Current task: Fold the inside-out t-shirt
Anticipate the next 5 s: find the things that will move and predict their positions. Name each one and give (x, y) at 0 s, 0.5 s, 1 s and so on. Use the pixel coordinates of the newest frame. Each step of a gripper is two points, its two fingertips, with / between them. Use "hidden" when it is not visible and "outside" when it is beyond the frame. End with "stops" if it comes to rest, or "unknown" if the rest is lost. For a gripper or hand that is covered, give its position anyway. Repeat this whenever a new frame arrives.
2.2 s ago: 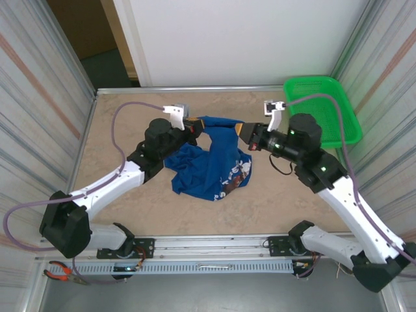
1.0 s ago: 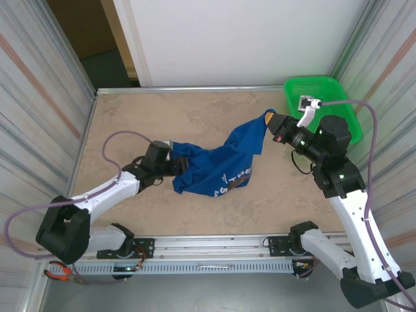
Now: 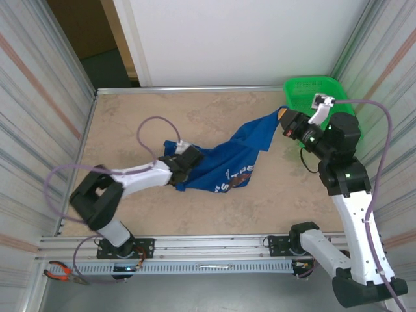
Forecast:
blue t-shirt: (224, 159) (227, 116) (230, 99) (230, 86) (227, 98) (226, 119) (224, 140) (216, 144) (205, 143) (194, 143) (202, 109)
robot's left gripper: (176, 163)/(176, 163) (139, 77)/(139, 77) (131, 64)/(132, 63) (132, 48)/(133, 48) (138, 126)/(147, 119) (163, 132)/(175, 128) (234, 170)/(251, 180) (270, 176)/(279, 186) (213, 174)/(214, 174) (186, 172)/(187, 172) (171, 94)/(172, 94)
robot's right gripper: (282, 111)/(282, 111) (326, 61)/(326, 61) (350, 40)/(350, 40) (342, 17)/(342, 17) (265, 123)/(265, 123) (257, 161)/(271, 166) (292, 136)/(306, 151) (305, 127)/(316, 143) (266, 141)/(280, 152) (235, 160)/(249, 166) (255, 73)/(255, 73)

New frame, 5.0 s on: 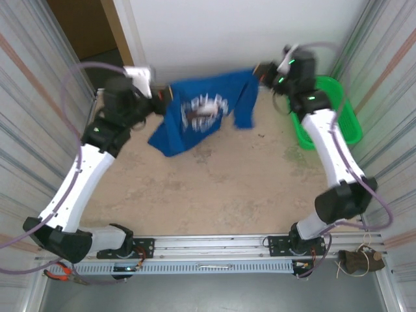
blue t-shirt: (202, 109) (225, 101) (223, 93) (222, 88) (216, 105) (194, 123) (173, 121) (192, 145) (214, 166) (216, 163) (212, 152)
robot's left gripper: (170, 90)/(171, 90) (141, 53)/(141, 53) (154, 47)/(154, 47) (145, 48)/(146, 48) (128, 45)/(128, 45) (107, 37)/(107, 37) (133, 74)/(133, 75) (237, 177)/(237, 178) (250, 158)/(263, 167) (155, 162)/(171, 156) (148, 162)/(162, 155)
robot's right gripper: (256, 69)/(256, 70) (326, 47)/(327, 47) (280, 53)/(281, 54) (294, 49)/(294, 49) (286, 51)/(286, 51) (219, 37)/(219, 37) (220, 49)/(220, 49) (251, 103)/(258, 111) (272, 98)/(281, 106) (253, 159)/(266, 166) (243, 137)/(249, 142)

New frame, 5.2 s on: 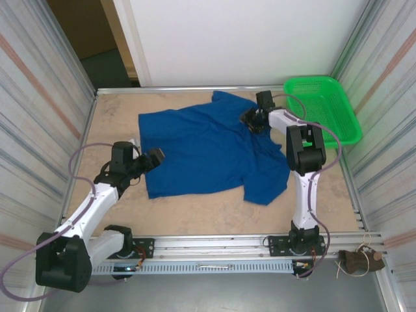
blue t-shirt: (211, 148) (213, 143) (213, 143) (213, 143) (213, 141) (211, 140) (208, 138) (207, 137) stops
robot's left gripper: (147, 163)/(161, 155) (147, 176)/(160, 164) (150, 187)/(162, 180) (156, 184)/(163, 180) (150, 167)/(151, 167) (133, 158)/(133, 157) (134, 156)/(134, 156) (135, 157)/(136, 157) stops
robot's right gripper: (243, 120)/(249, 126) (254, 123)/(264, 133) (277, 166)/(288, 178) (284, 172)/(295, 187) (277, 175)/(287, 188) (266, 178)/(277, 188) (263, 180)/(263, 180) (240, 137)/(249, 145) (254, 166)/(266, 174) (228, 151)/(236, 154) (234, 143)/(245, 146)

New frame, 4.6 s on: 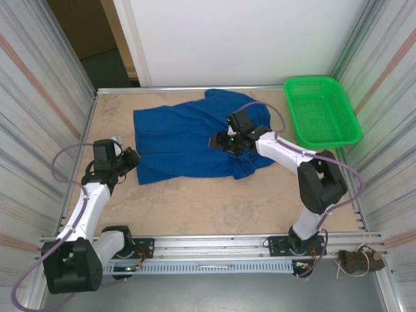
blue t-shirt: (205, 136) (205, 136) (205, 136) (205, 136) (207, 117) (221, 102) (225, 83) (226, 64) (225, 82) (220, 124) (219, 140)
robot's left gripper: (137, 155)/(137, 155) (138, 155)/(138, 155) (138, 155)/(138, 155) (138, 155)/(138, 155) (125, 114)/(125, 114) (85, 58)/(85, 58) (93, 29)/(93, 29) (121, 14)/(121, 13) (130, 64)/(130, 64) (147, 154)/(147, 154) (135, 178)/(136, 178)
robot's right gripper: (213, 144)/(225, 148) (245, 148)/(256, 152) (247, 154)/(254, 157) (250, 156)/(250, 156) (300, 88)/(300, 88) (363, 51)/(363, 51) (353, 17)/(353, 17) (323, 2)/(323, 2) (311, 73)/(311, 74) (274, 182)/(275, 182) (288, 196)/(288, 196)

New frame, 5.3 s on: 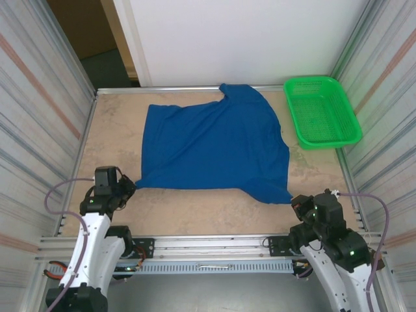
blue t-shirt: (218, 145) (218, 146) (217, 142) (216, 139) (217, 138) (217, 138) (217, 139) (218, 143) (217, 153) (216, 157) (216, 157)
robot's left gripper: (132, 186)/(132, 186) (130, 176)/(130, 176) (134, 157)/(134, 157) (136, 151)/(136, 151) (131, 146)/(141, 139) (138, 181)/(146, 173) (144, 178)/(149, 174) (137, 172)/(138, 172) (130, 194)/(137, 186) (125, 170)/(137, 162) (131, 163)/(143, 156)
robot's right gripper: (294, 198)/(294, 198) (292, 189)/(292, 189) (288, 160)/(288, 160) (283, 139)/(283, 140) (278, 127)/(287, 136) (278, 172)/(288, 183) (278, 173)/(283, 179) (290, 173)/(291, 173) (289, 187)/(295, 197) (261, 181)/(268, 187) (256, 185)/(262, 190)

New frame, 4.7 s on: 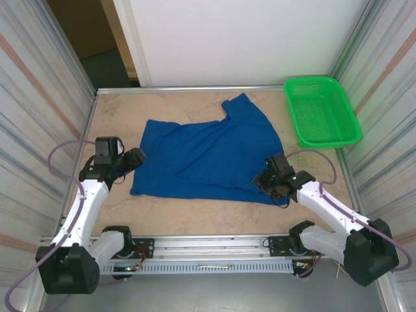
robot's left gripper: (129, 164)/(141, 156) (131, 162)/(143, 154) (132, 160)/(144, 153) (135, 162)/(146, 155) (144, 182)/(155, 175) (136, 192)/(147, 183) (136, 202)/(143, 194) (130, 192)/(136, 186) (133, 197)/(141, 186) (138, 193)/(138, 193) (131, 201)/(137, 191)
robot's right gripper: (257, 182)/(264, 188) (256, 188)/(259, 190) (248, 166)/(248, 166) (251, 143)/(260, 149) (256, 172)/(264, 178) (261, 173)/(271, 181) (271, 188)/(281, 198) (277, 186)/(285, 197) (278, 183)/(286, 195) (279, 183)/(286, 195) (282, 186)/(289, 198)

